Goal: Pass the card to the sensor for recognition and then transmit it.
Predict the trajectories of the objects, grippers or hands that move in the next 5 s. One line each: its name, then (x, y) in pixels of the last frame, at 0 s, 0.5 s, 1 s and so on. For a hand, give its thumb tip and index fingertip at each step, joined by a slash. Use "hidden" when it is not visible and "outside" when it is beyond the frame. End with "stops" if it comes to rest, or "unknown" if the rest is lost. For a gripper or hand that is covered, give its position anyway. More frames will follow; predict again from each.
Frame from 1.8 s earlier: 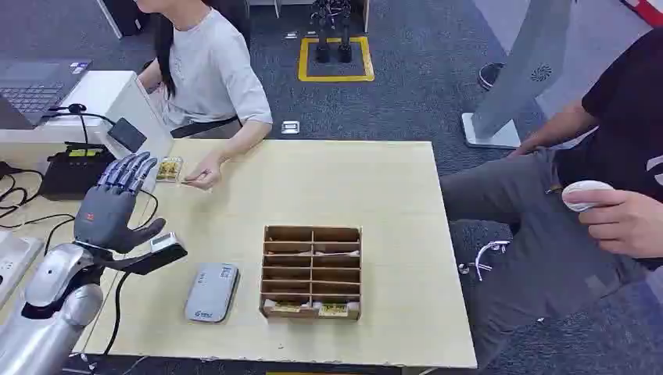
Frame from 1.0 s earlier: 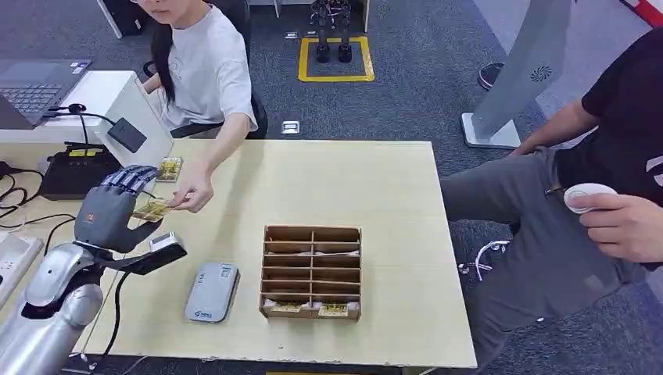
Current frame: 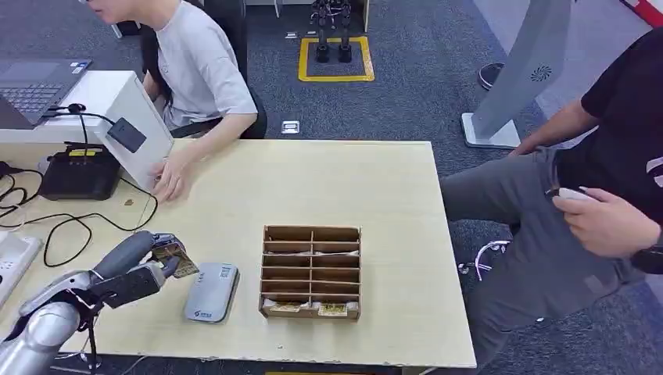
yellow printed card: (176, 259) (191, 262) (206, 265) (212, 266) (221, 265) (187, 181) (161, 114) hidden hidden (165, 167) (166, 166)
robot hand: (176, 260)/(174, 242) (190, 265)/(193, 247) (203, 269)/(211, 252) (209, 269)/(218, 252) (217, 267)/(223, 249) (187, 183)/(187, 167) (167, 119)/(163, 101) (188, 133)/(186, 97) (215, 176)/(212, 112) (247, 260)/(260, 197) (247, 317)/(274, 261)
right hand of person in white (image side): (155, 173)/(154, 194) (154, 175)/(159, 189) (153, 176)/(164, 183) (153, 178)/(162, 183) (155, 177)/(163, 182) (163, 140)/(164, 150) (171, 115)/(168, 128) (181, 136)/(180, 147) (175, 141)/(177, 152) (170, 150)/(174, 161) (172, 155)/(173, 163)
right hand of person in black (image side), with watch: (580, 189)/(554, 200) (561, 193)/(538, 205) (543, 197)/(521, 209) (534, 203)/(513, 213) (578, 140)/(540, 148) (522, 142)/(511, 157) (491, 142)/(501, 163) (558, 136)/(566, 157) (608, 135)/(613, 155) (611, 156)/(617, 173) (618, 166)/(623, 182)

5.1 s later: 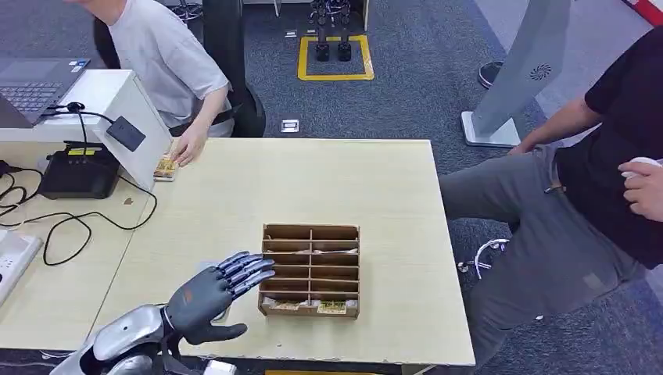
yellow printed card: (285, 307) (285, 307) (285, 307) (285, 307) (285, 307) (285, 307) (271, 288) (247, 256) (191, 179) (136, 101) (151, 118)
brown slotted organizer: (311, 271) (311, 271) (311, 271) (311, 271) (311, 271) (311, 271) (307, 273) (300, 277) stops
robot hand: (246, 327)/(275, 272) (246, 343)/(278, 289) (259, 342)/(292, 290) (266, 338)/(297, 286) (270, 337)/(300, 285) (273, 328)/(299, 292) (261, 297)/(279, 276) (238, 256)/(248, 242) (180, 175)/(182, 161) (126, 102)/(124, 86) (147, 123)/(145, 108)
right hand of person in white (image side): (172, 155)/(173, 163) (173, 157)/(176, 164) (189, 146)/(190, 161) (234, 164)/(251, 169) (275, 165)/(296, 165) (291, 162)/(310, 161) (291, 161)/(309, 160) (290, 160)/(307, 160) (240, 136)/(252, 151) (160, 110)/(164, 135) (156, 126)/(157, 134)
left hand of person in white (image side): outside (11, 56)/(3, 55) (16, 58)/(20, 69) (13, 53)/(7, 59) (9, 53)/(1, 55) stops
right hand of person in black (image side), with watch: (620, 167)/(625, 183) (610, 160)/(616, 174) (596, 165)/(603, 179) (581, 174)/(590, 188) (572, 181)/(581, 194) (570, 186)/(577, 198) (579, 171)/(586, 187) (593, 147)/(601, 167) (565, 149)/(575, 169) (517, 176)/(532, 195) (527, 178)/(546, 201)

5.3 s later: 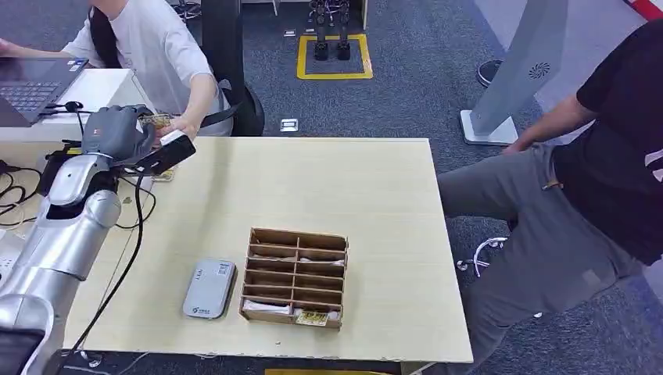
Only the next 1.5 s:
yellow printed card: (156, 122) (158, 138) (160, 154) (162, 170)
right hand of person in white (image side): (162, 131)/(162, 138) (161, 141)/(165, 149) (160, 151)/(169, 160) (160, 162)/(173, 171)

